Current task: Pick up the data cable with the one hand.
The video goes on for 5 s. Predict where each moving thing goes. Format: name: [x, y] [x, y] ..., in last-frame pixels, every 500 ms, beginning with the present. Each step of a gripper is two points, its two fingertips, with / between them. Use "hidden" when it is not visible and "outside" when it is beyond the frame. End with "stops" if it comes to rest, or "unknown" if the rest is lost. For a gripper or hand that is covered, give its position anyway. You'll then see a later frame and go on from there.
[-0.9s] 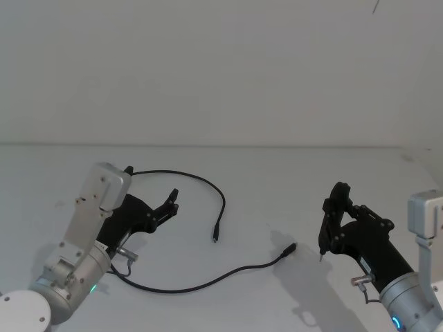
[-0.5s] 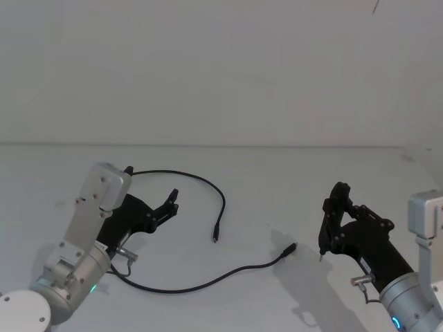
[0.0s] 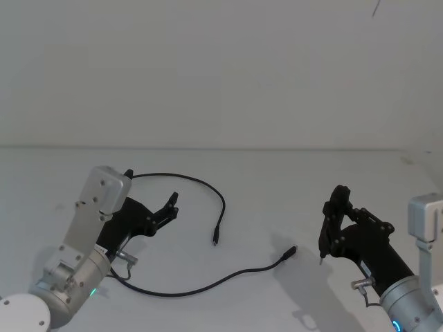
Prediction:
robot's left gripper: [133, 169]/[176, 193] [137, 169]/[180, 194] [158, 174]/[198, 204] [186, 190]/[220, 224] [218, 214]/[250, 247] [236, 226]/[265, 261] [243, 235]/[271, 270] [241, 246]/[270, 278] [245, 256]/[265, 277] [251, 264]/[256, 270] [252, 265]/[254, 267]
robot's right gripper: [329, 202]/[342, 199] [329, 202]/[342, 199] [329, 202]/[342, 199] [329, 202]/[342, 199] [329, 202]/[342, 199] [329, 202]/[342, 199] [329, 202]/[342, 199] [329, 202]/[342, 199] [329, 202]/[342, 199] [329, 202]/[342, 199] [332, 193]/[346, 190]

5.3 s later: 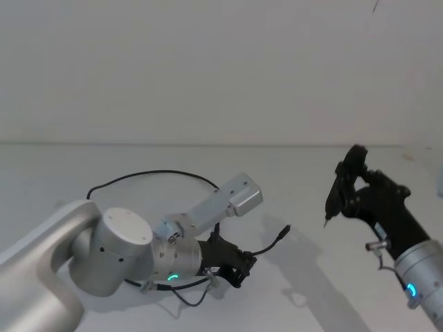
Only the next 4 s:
robot's left gripper: [254, 260]/[256, 263] [248, 251]/[249, 253] [245, 240]/[246, 243] [244, 237]/[245, 240] stops
robot's right gripper: [342, 166]/[356, 163] [361, 118]/[374, 117] [362, 108]/[374, 109] [349, 116]/[361, 117] [337, 122]/[348, 124] [329, 127]/[340, 128] [325, 129]/[336, 130] stops

